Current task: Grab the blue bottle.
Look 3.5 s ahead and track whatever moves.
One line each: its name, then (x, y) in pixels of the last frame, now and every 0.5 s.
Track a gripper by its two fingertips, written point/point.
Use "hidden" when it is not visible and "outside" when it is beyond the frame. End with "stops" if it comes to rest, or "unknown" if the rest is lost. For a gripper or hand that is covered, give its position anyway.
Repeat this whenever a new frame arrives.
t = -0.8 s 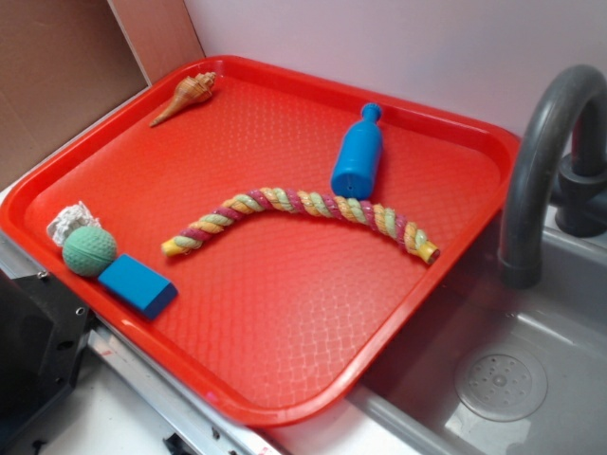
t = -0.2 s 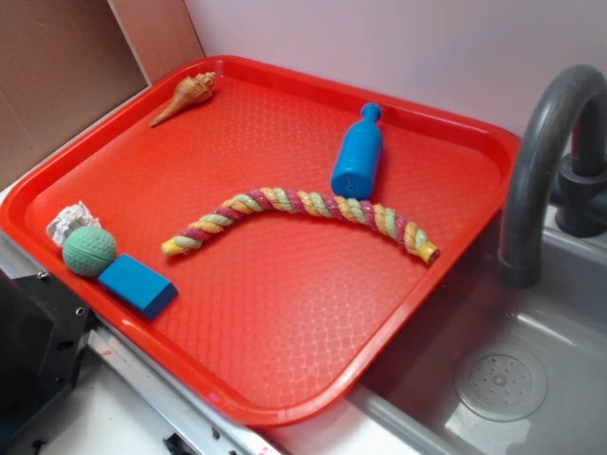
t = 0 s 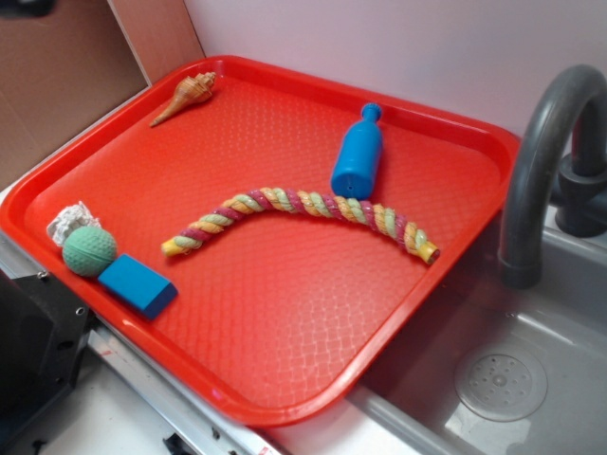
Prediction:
blue bottle: (358, 156) (358, 156) (358, 156) (358, 156) (358, 156) (354, 160) (292, 103) (181, 38)
multicolored twisted rope: (303, 212) (303, 212) (303, 212) (303, 212) (303, 212) (300, 215) (292, 220) (288, 223)
robot's right gripper: outside/(40, 32) (131, 72)/(210, 55) (234, 100)/(313, 82) (293, 145)/(367, 129) (319, 180)/(389, 170) (332, 182)/(387, 175) (275, 125)/(329, 119) (177, 67)/(219, 61)

